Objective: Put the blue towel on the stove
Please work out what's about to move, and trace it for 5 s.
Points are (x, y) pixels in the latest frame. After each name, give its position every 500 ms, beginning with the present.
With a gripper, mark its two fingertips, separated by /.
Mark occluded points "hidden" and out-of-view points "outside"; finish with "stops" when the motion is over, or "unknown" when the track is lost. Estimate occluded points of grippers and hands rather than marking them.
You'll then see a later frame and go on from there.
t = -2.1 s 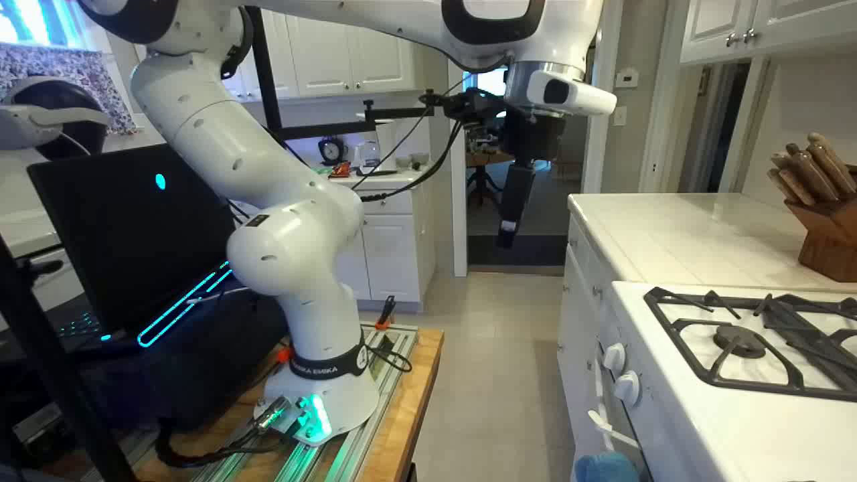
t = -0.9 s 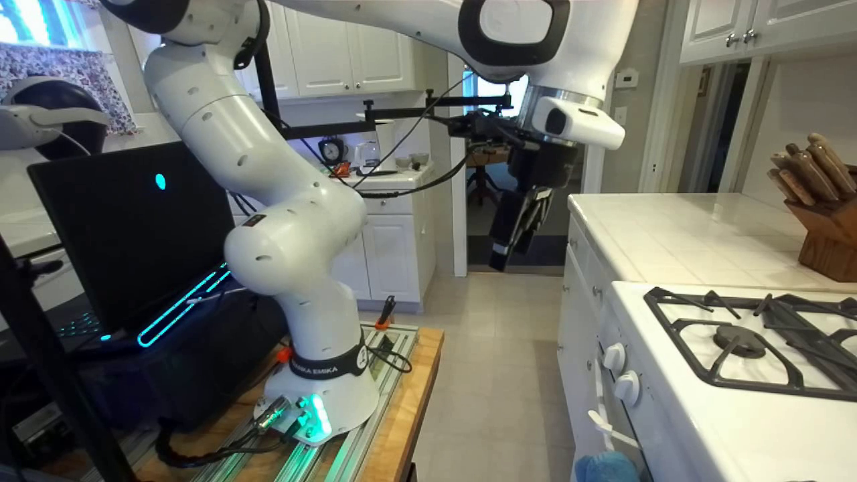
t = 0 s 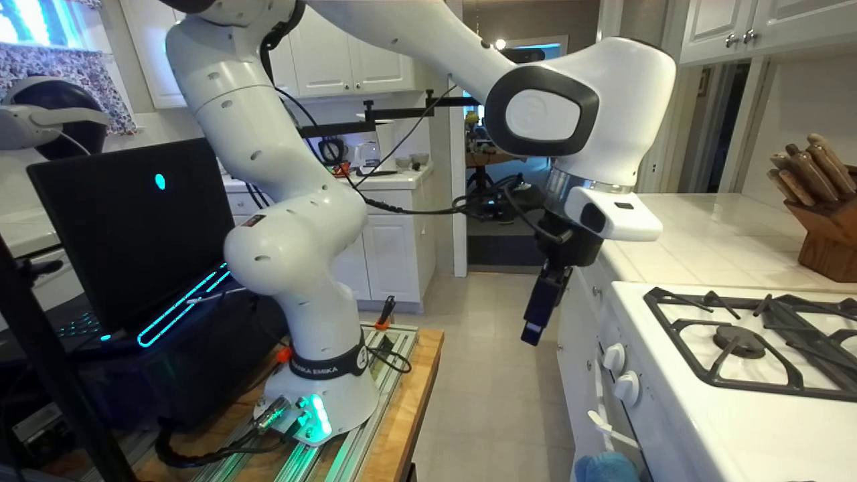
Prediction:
gripper: (530, 341)/(545, 313) (535, 353)/(540, 322) (575, 400)/(556, 363) (588, 419)/(568, 378) (603, 428)/(582, 386) (616, 442)/(585, 397) (612, 438)/(574, 393) (600, 443)/(562, 397) (607, 441)/(560, 398) (612, 456)/(560, 414) (623, 472)/(568, 430)

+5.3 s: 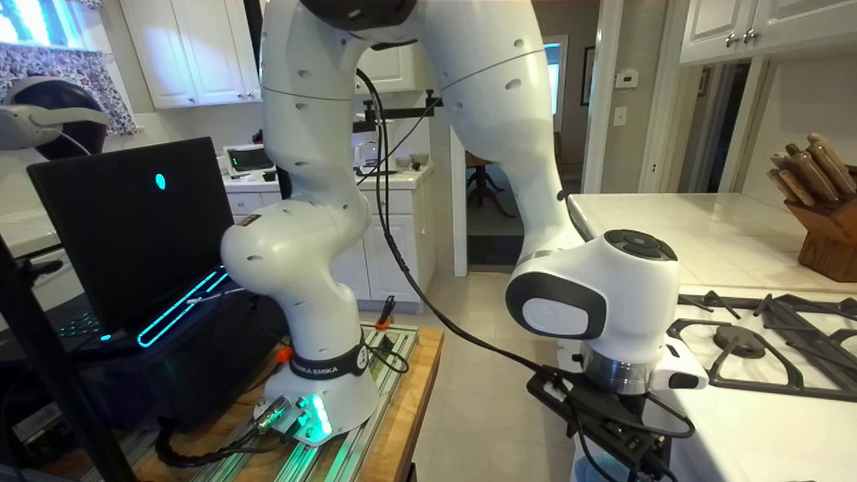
gripper: (629, 478)/(573, 436) outside/(574, 440) outside/(573, 449) outside/(582, 462) outside/(602, 479) outside/(584, 466) outside/(570, 461) outside/(574, 462) outside/(577, 461) outside/(597, 471) outside/(616, 476)

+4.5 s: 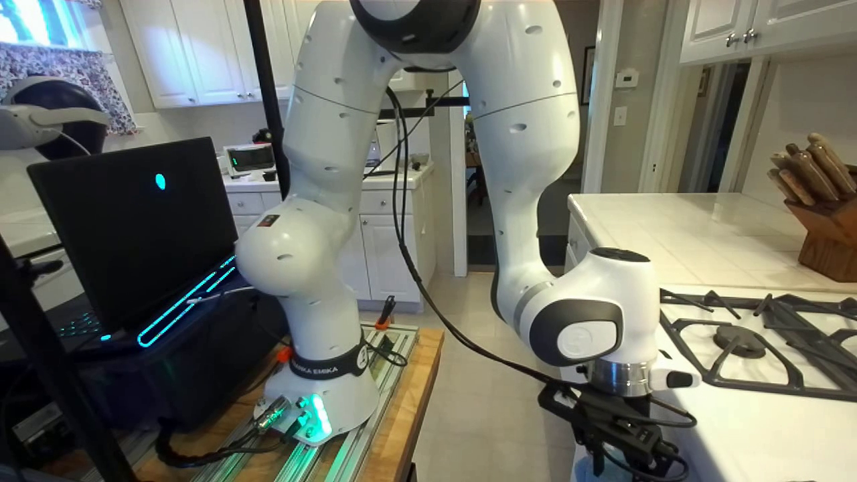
gripper: outside/(599, 472) outside/(614, 476) outside/(620, 477) (626, 480)/(625, 480) outside/(621, 478) outside/(594, 468) outside/(594, 470) outside/(612, 478) (624, 481)/(618, 479) (612, 464)/(607, 460) (600, 440)/(596, 436)

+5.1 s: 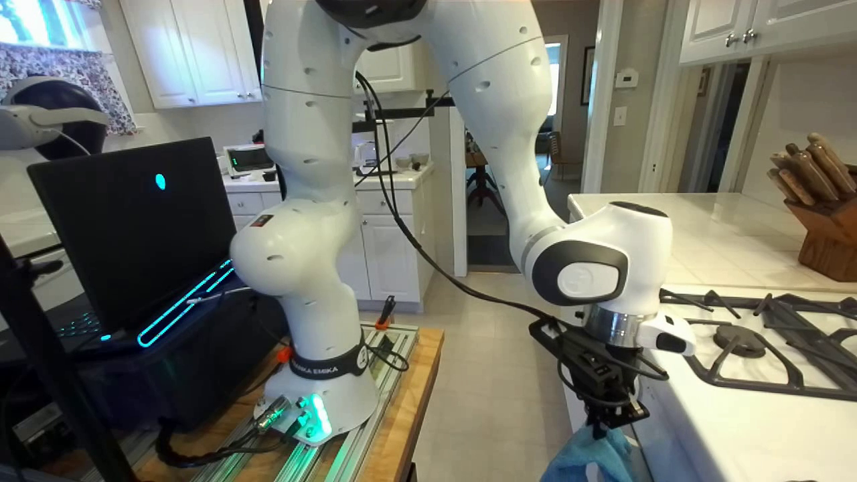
blue towel: (593, 459) (589, 443) (609, 419) (647, 395) (710, 378) (765, 370) (796, 377) (796, 410) (790, 418) stops
gripper: (598, 436)/(594, 432) (595, 405)/(591, 401) (612, 376)/(607, 372) (640, 350)/(635, 347) (702, 332)/(696, 329) (765, 316)/(758, 313) (815, 328)/(806, 325) (849, 345)/(822, 335) outside/(804, 318) (776, 324)/(733, 285) (726, 301)/(693, 266)

